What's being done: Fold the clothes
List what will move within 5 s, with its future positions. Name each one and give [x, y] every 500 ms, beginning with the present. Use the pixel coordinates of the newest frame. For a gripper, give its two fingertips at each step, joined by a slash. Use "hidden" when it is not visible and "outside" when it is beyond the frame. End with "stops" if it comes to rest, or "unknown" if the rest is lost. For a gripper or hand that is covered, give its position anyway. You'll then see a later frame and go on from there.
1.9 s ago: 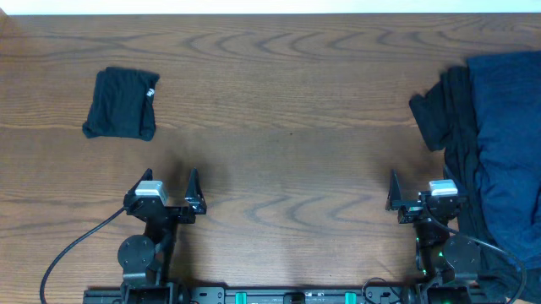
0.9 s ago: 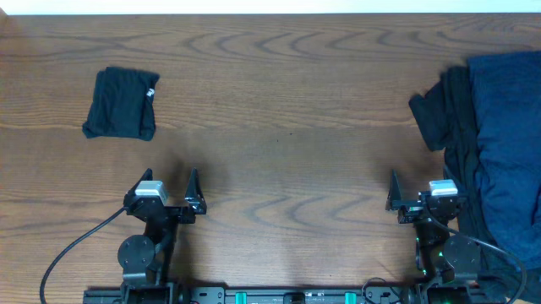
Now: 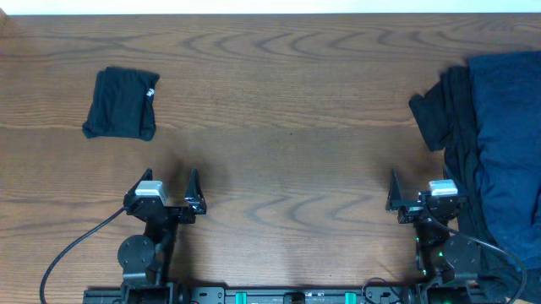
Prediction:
robot's right gripper: [392, 171]/[441, 166] [392, 171]/[441, 166] [392, 171]/[441, 166] [392, 171]/[441, 166] [392, 171]/[441, 166] [395, 167]/[443, 164] [439, 156]/[500, 153] [463, 70]/[534, 75] [505, 22]/outside [491, 58]/[519, 60] [464, 90]/[492, 89]

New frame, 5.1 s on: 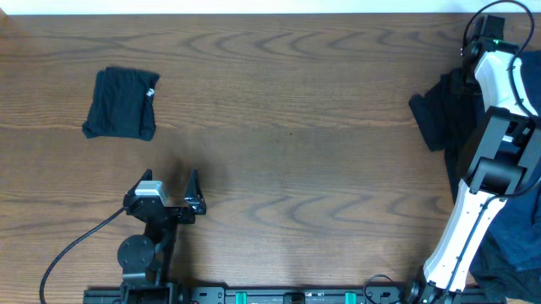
blue shorts: [512, 159] [513, 159] [514, 159] [502, 143] [490, 127] [376, 146] [334, 162] [334, 163] [328, 164] [326, 164] [321, 163]
robot's right gripper: [464, 92]/[492, 90] [468, 90]/[495, 89] [489, 90]/[490, 90] [506, 71]/[507, 71] [437, 55]/[438, 55] [279, 116]/[279, 116] [237, 174]/[243, 169] [267, 153]/[291, 138] [333, 142]/[335, 141] [329, 161]/[330, 161] [311, 157]/[311, 157]

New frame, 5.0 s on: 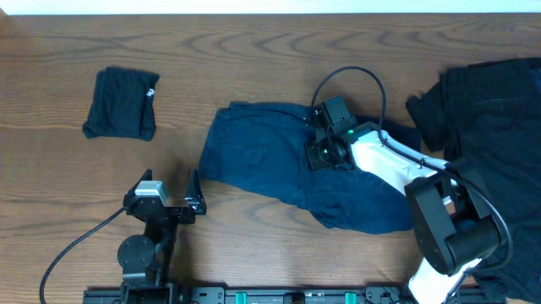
robot's right gripper: [311, 157]/[311, 157] [305, 143]/[309, 142] [392, 104]/[394, 104] [428, 128]/[428, 128] [446, 133]/[447, 133] [447, 135]/[467, 144] [454, 118]/[480, 136] [395, 169]/[414, 180] [375, 179]/[391, 188] [365, 179]/[379, 183] [366, 181]/[384, 179]

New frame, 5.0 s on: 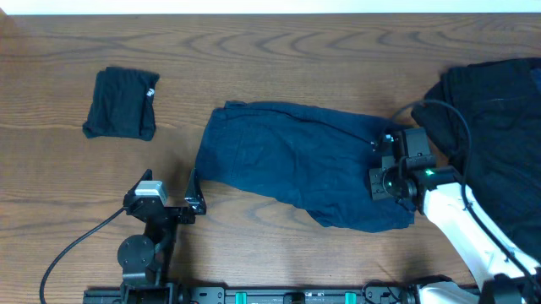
robot's left gripper: [154, 170]/[196, 170] [154, 170]/[196, 170] [154, 170]/[196, 170] [154, 170]/[196, 170] [154, 170]/[196, 170] [153, 170]/[196, 170] [158, 165]/[201, 169] [155, 131]/[202, 140] [168, 91]/[209, 90] [185, 107]/[219, 103] [204, 114]/[229, 115]
robot's right gripper: [366, 181]/[384, 179] [360, 173]/[386, 160] [361, 178]/[377, 168] [366, 165]/[372, 162] [372, 157]/[372, 157] [374, 156]/[374, 156] stops

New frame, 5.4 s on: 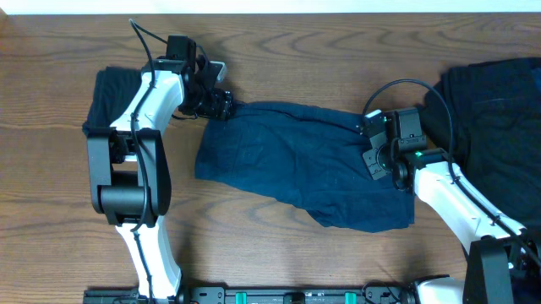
blue shorts: [315, 162] [315, 162] [315, 162] [313, 161] [312, 163] [317, 174] [323, 177] [327, 176] [326, 166] [309, 136] [299, 121]
robot's left gripper: [210, 108]/[234, 112] [211, 114]/[234, 119] [217, 116]/[229, 118] [218, 107]/[224, 108] [220, 126]/[221, 126] [228, 155]/[229, 155] [241, 177]/[241, 177] [246, 178]/[247, 178] [258, 163]/[258, 163] [236, 133]/[237, 133] [214, 116]/[215, 116]
robot's right gripper: [373, 152]/[374, 152] [373, 152]/[374, 152] [373, 152]/[374, 152] [373, 152]/[374, 152] [373, 152]/[373, 152] [380, 158]/[380, 158] [377, 171]/[377, 171] [374, 174]/[374, 174] [366, 159]/[366, 159] [352, 121]/[352, 121] [341, 115]/[341, 115]

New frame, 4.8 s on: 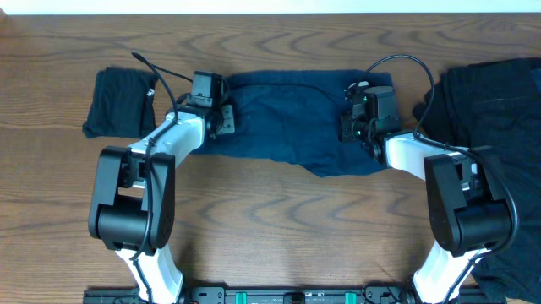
blue shorts: [300, 120] [297, 122] [294, 124] [292, 134] [291, 148] [290, 156] [290, 158] [290, 158] [295, 162] [299, 166] [299, 166]
robot's left gripper: [219, 120]/[220, 119] [206, 112]/[206, 112] [194, 133]/[195, 133] [193, 185]/[195, 185] [182, 207]/[199, 204] [178, 201]/[203, 197] [199, 190]/[203, 189] [206, 209]/[210, 208] [206, 215]/[210, 214] [211, 211]/[212, 211] [209, 171]/[220, 169]
robot's right gripper: [343, 118]/[343, 118] [345, 115]/[345, 115] [366, 143]/[366, 143] [376, 199]/[376, 199] [376, 214]/[382, 215] [359, 202]/[384, 204] [368, 200]/[368, 200] [366, 205]/[366, 205] [389, 219]/[390, 219] [395, 201]/[397, 202] [393, 171]/[396, 172]

